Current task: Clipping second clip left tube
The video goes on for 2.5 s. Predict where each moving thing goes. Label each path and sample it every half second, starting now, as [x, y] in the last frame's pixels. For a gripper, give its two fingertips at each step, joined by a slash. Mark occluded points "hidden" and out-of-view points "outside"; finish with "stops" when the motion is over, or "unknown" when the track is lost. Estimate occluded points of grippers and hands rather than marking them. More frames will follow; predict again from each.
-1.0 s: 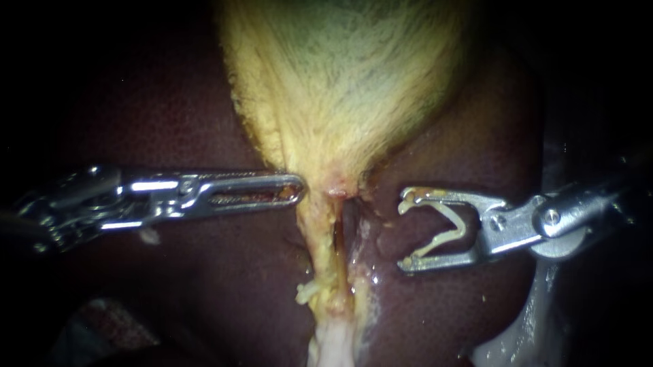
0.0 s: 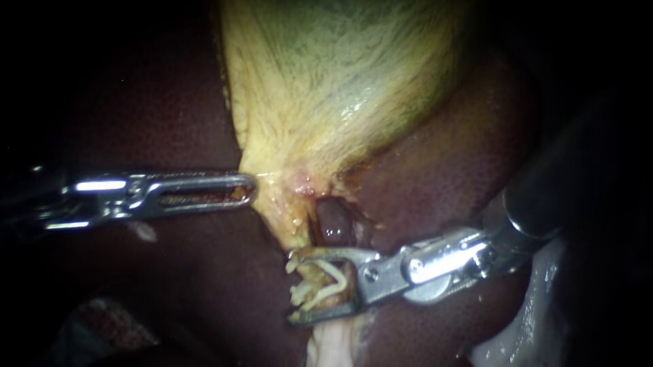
white surgical clip: [318, 281] [348, 260] [325, 268] [319, 273] [312, 278] [307, 282]
left gripper: [254, 186]/[254, 195] [255, 189]/[255, 198] [262, 191]/[262, 200] [264, 191]/[264, 200] stops
right gripper: [289, 255]/[291, 319] [322, 230]/[320, 293] [305, 236]/[298, 296] [297, 250]/[291, 294] [290, 263]/[285, 293] [284, 274]/[280, 292]

